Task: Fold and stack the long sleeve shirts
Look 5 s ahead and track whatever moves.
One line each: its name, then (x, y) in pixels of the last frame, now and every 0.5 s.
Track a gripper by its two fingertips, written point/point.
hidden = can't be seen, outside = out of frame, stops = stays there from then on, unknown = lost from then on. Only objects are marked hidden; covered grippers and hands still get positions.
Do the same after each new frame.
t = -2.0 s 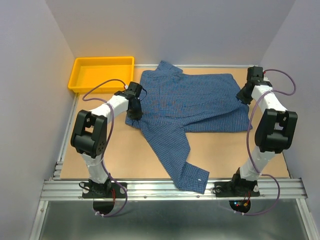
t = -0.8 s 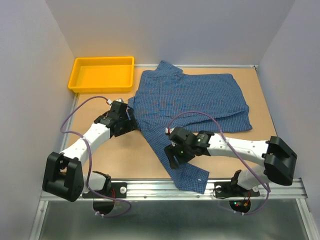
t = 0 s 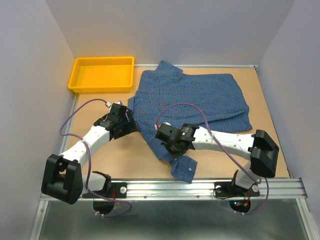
blue checked long sleeve shirt: (185, 112) (187, 103) (189, 102) (189, 102) (189, 102) (188, 103) (184, 106) stops
robot's left gripper: (124, 134)/(136, 129) (123, 133)/(135, 129) (124, 135)/(136, 130) (125, 136)/(137, 131) (130, 123)/(141, 119) (143, 119)/(152, 114) (135, 133)/(143, 128) (132, 128)/(142, 124) (136, 124)/(146, 120) (136, 127)/(146, 123) (136, 127)/(146, 123)
robot's right gripper: (176, 154)/(176, 154) (179, 106)/(179, 106) (174, 79)/(174, 79) (173, 95)/(177, 92) (220, 94)/(232, 96) (232, 118)/(239, 127) (235, 120)/(242, 129) (190, 111)/(197, 114) (178, 110)/(185, 112) (175, 109)/(175, 109) (183, 104)/(190, 105)

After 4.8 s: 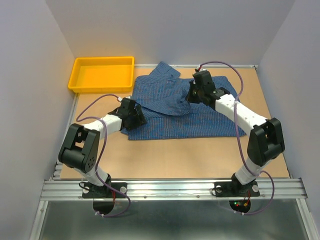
robot's left gripper: (136, 127)/(146, 123) (135, 128)/(145, 124) (135, 128)/(145, 124) (135, 128)/(145, 124) (135, 128)/(145, 124) (134, 129)/(144, 125) (133, 129)/(143, 125) (133, 129)/(143, 125) (131, 130)/(143, 125) (139, 118)/(151, 113) (149, 125)/(158, 120)
robot's right gripper: (186, 99)/(186, 99) (193, 114)/(204, 116) (192, 120)/(200, 123) (187, 120)/(193, 121) (190, 120)/(190, 120) (207, 115)/(207, 115) (224, 120)/(224, 120) (228, 114)/(228, 114) (230, 118)/(231, 118) (214, 101)/(223, 105) (211, 108)/(216, 113)

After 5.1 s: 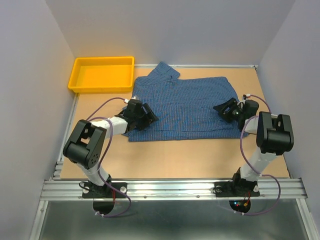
blue checked long sleeve shirt: (184, 107) (184, 108) (183, 109) (181, 117) (177, 130) stops
robot's left gripper: (148, 125)/(157, 119) (137, 125)/(147, 119) (144, 121)/(156, 118) (136, 135)/(149, 133) (129, 153)/(142, 151) (120, 112)/(134, 108) (123, 100)/(134, 99) (128, 99)/(138, 99) (130, 100)/(139, 100) (131, 100)/(137, 100) (133, 99)/(136, 99)
robot's right gripper: (215, 108)/(219, 113) (216, 102)/(223, 107) (200, 122)/(210, 124) (199, 136)/(210, 137) (196, 163)/(208, 164) (207, 114)/(220, 116) (231, 103)/(239, 107) (230, 103)/(237, 107) (228, 106)/(236, 109) (225, 104)/(232, 106) (225, 104)/(225, 104)

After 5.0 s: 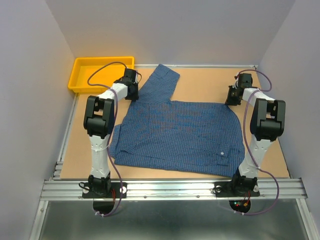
blue checked long sleeve shirt: (177, 130) (177, 130) (176, 130) (176, 132) (175, 136) (175, 140) (174, 142) stops
robot's left gripper: (133, 99)/(136, 99) (135, 99)/(135, 99) (130, 96)/(130, 96) (126, 101)/(126, 101) (125, 113)/(125, 113) (123, 118)/(123, 118) (124, 131)/(124, 131) (116, 131)/(130, 128) (120, 126)/(133, 122) (121, 131)/(133, 127) (120, 131)/(132, 126)
robot's right gripper: (225, 104)/(226, 104) (226, 104)/(226, 104) (230, 98)/(230, 98) (233, 103)/(233, 103) (236, 112)/(236, 112) (238, 118)/(238, 118) (234, 133)/(234, 133) (228, 131)/(237, 140) (220, 121)/(229, 127) (210, 146)/(218, 151) (213, 135)/(221, 140)

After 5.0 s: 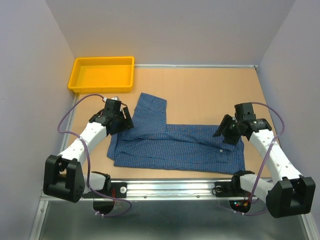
blue checked long sleeve shirt: (174, 143) (174, 143) (175, 137) (175, 134) (175, 134) (175, 134) (175, 134) (177, 136) (177, 139) (175, 144) (174, 144)
robot's left gripper: (120, 131)/(132, 126) (119, 131)/(127, 126) (124, 125)/(132, 119) (129, 88)/(141, 86) (137, 92)/(146, 91) (142, 93)/(146, 93) (147, 94)/(147, 94) (169, 120)/(169, 120) (167, 154)/(168, 155) (159, 146)/(167, 153) (130, 122)/(140, 117)
robot's right gripper: (213, 135)/(221, 140) (212, 129)/(219, 134) (209, 120)/(215, 124) (209, 109)/(220, 114) (206, 111)/(218, 114) (206, 112)/(219, 116) (208, 114)/(221, 117) (209, 114)/(222, 117) (210, 117)/(223, 122) (213, 122)/(226, 128) (213, 122)/(225, 128)

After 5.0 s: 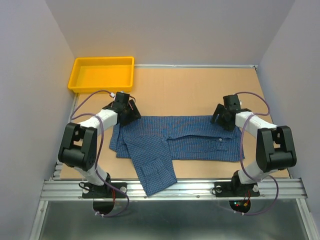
robot's left gripper: (130, 122)/(140, 117) (123, 118)/(131, 112) (129, 117)/(138, 111) (125, 127)/(134, 121) (113, 114)/(124, 110) (103, 114)/(115, 109) (99, 115)/(112, 110) stops
robot's right gripper: (213, 122)/(225, 128) (218, 110)/(229, 116) (210, 115)/(218, 122) (214, 121)/(223, 128) (164, 148)/(175, 143) (158, 159)/(162, 147) (154, 170)/(154, 159) (155, 169)/(155, 165) (154, 168)/(154, 166) (155, 172)/(154, 169) (151, 170)/(151, 170)

